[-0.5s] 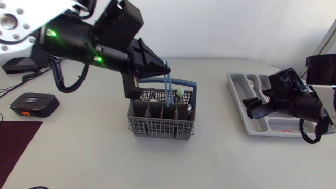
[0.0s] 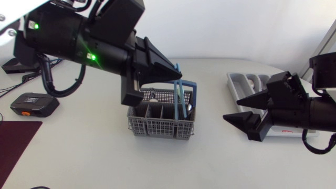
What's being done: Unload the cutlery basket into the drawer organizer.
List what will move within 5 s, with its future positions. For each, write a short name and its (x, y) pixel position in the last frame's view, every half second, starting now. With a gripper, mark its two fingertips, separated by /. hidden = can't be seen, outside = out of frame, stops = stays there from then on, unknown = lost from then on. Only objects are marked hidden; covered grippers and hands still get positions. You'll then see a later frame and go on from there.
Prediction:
blue chopsticks: (179, 92) (183, 99) (188, 107) (192, 114) (199, 116) (235, 103) (261, 94) (256, 98) (253, 102) (252, 103) (252, 104)
robot's left gripper: (182, 76)/(182, 77) (195, 98)/(195, 99) (200, 101)/(200, 102) (195, 97)/(195, 97) (188, 46)/(201, 62) (168, 41)/(186, 53) (179, 89)/(194, 105) (180, 94)/(193, 107) (176, 103)/(189, 116) (178, 100)/(192, 113) (169, 99)/(183, 112)
robot's right gripper: (221, 119)/(236, 104) (197, 140)/(207, 116) (183, 135)/(188, 121) (184, 131)/(184, 130) (187, 133)/(188, 133) (229, 114)/(230, 114) (254, 103)/(255, 103) (251, 105)/(252, 105) (248, 107)/(253, 107) (236, 104)/(251, 101) (205, 112)/(221, 106)

